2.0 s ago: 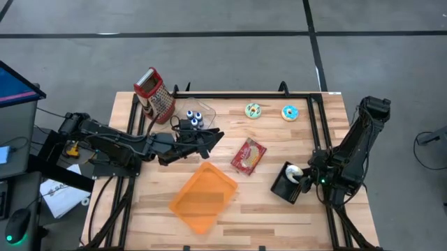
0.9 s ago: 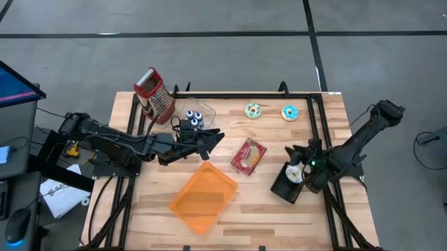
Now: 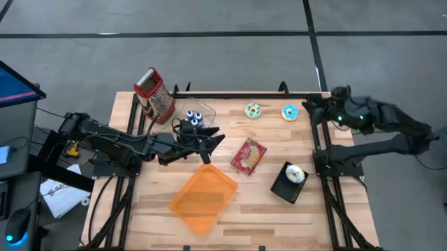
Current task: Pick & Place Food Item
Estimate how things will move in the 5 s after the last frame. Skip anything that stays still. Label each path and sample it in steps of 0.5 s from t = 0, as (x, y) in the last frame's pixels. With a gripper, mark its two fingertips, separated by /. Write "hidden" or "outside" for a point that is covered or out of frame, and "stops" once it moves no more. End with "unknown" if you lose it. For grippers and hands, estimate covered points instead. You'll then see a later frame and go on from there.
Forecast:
robot's left gripper: (220, 129)/(225, 135) (217, 125)/(222, 133) (209, 124)/(214, 133) (207, 124)/(212, 133) (204, 122)/(208, 130) (204, 122)/(208, 131) (205, 125)/(209, 134) stops
robot's right gripper: (301, 103)/(309, 99) (302, 99)/(313, 97) (296, 109)/(305, 110) (293, 113)/(302, 116) (289, 111)/(296, 114) (291, 112)/(298, 114) (292, 112)/(299, 114) (290, 111)/(297, 114) (292, 113)/(298, 115) stops

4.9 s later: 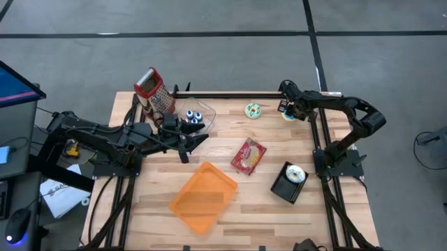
blue frosted donut: (290, 113) (285, 126) (280, 138) (280, 151) (288, 163) (295, 175) (293, 176) (290, 177) stops
robot's right gripper: (291, 115)/(295, 116) (290, 112)/(294, 114) (284, 119)/(287, 119) (279, 161)/(282, 161) (295, 176)/(298, 174) (303, 177)/(308, 176) (294, 179)/(300, 178) (292, 176)/(297, 175) (268, 149)/(273, 147) (253, 112)/(258, 112) (255, 110)/(261, 109)

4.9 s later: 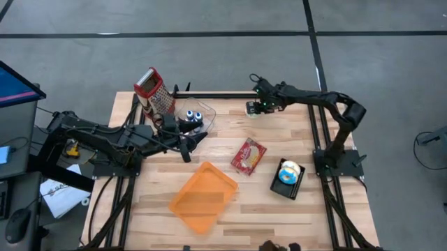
green frosted donut: (253, 110) (253, 110) (253, 110) (253, 110) (253, 110) (252, 110) (258, 124) (270, 156) (280, 178) (285, 184) (285, 185)
robot's right gripper: (255, 112)/(260, 111) (252, 109)/(260, 109) (255, 108)/(263, 107) (254, 109)/(261, 109) (255, 112)/(261, 112) (252, 110)/(256, 110) (257, 118)/(260, 116) (277, 154)/(281, 153) (284, 181)/(288, 180) (288, 181)/(292, 180) (288, 185)/(293, 183)

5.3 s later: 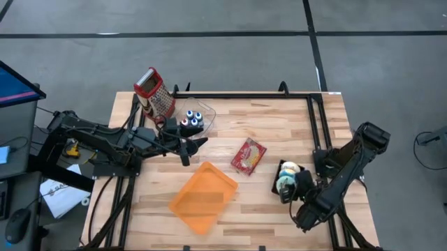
red food packet: (249, 156) (249, 156) (249, 156) (249, 156) (249, 156) (249, 156) (249, 156) (249, 156) (248, 157) (247, 155) (247, 143)
robot's left gripper: (204, 129)/(208, 138) (204, 129)/(208, 138) (204, 129)/(208, 138) (203, 138)/(207, 147) (202, 140)/(206, 150) (202, 137)/(206, 147) (201, 135)/(206, 144) (201, 134)/(206, 143) (201, 134)/(206, 143) (201, 134)/(206, 143) (201, 137)/(205, 147)
robot's right gripper: (289, 185)/(296, 183) (287, 186)/(295, 185) (274, 171)/(282, 169) (259, 149)/(264, 148) (262, 143)/(266, 142) (254, 134)/(259, 132) (249, 135)/(253, 132) (248, 140)/(252, 138) (248, 142)/(250, 140) (250, 139)/(250, 139) (252, 127)/(252, 127)

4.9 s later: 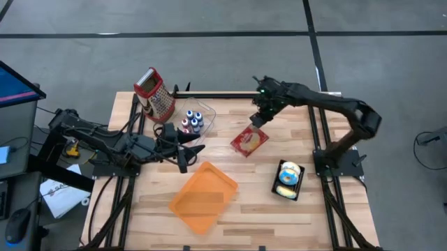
red food packet: (249, 140) (239, 153) (230, 177) (216, 193) (211, 197) (209, 199) stops
robot's left gripper: (201, 136)/(205, 145) (196, 146)/(200, 157) (189, 148)/(193, 159) (180, 151)/(183, 162) (177, 152)/(181, 163) (177, 154)/(181, 165) (175, 161)/(178, 174) (177, 155)/(178, 165) (176, 151)/(176, 159) (179, 151)/(179, 157) (180, 150)/(180, 155)
robot's right gripper: (253, 125)/(253, 125) (246, 140)/(246, 140) (229, 170)/(229, 170) (213, 189)/(213, 189) (204, 199)/(204, 199) (200, 189)/(201, 187) (219, 166)/(220, 159) (235, 153)/(238, 147) (236, 141)/(240, 136) stops

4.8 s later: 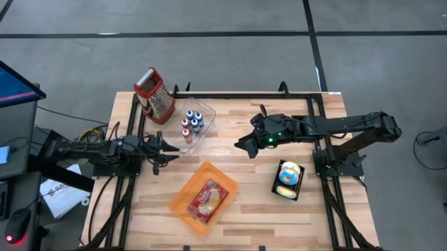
robot's left gripper: (180, 150)/(180, 156) (179, 145)/(179, 150) (176, 143)/(176, 148) (180, 145)/(180, 149) stops
robot's right gripper: (235, 144)/(239, 140) (239, 141)/(242, 137) (239, 138)/(243, 134) (233, 141)/(236, 135) (244, 150)/(242, 141) (276, 147)/(275, 139) (284, 148)/(283, 140) (283, 150)/(282, 142) (280, 154)/(279, 146) stops

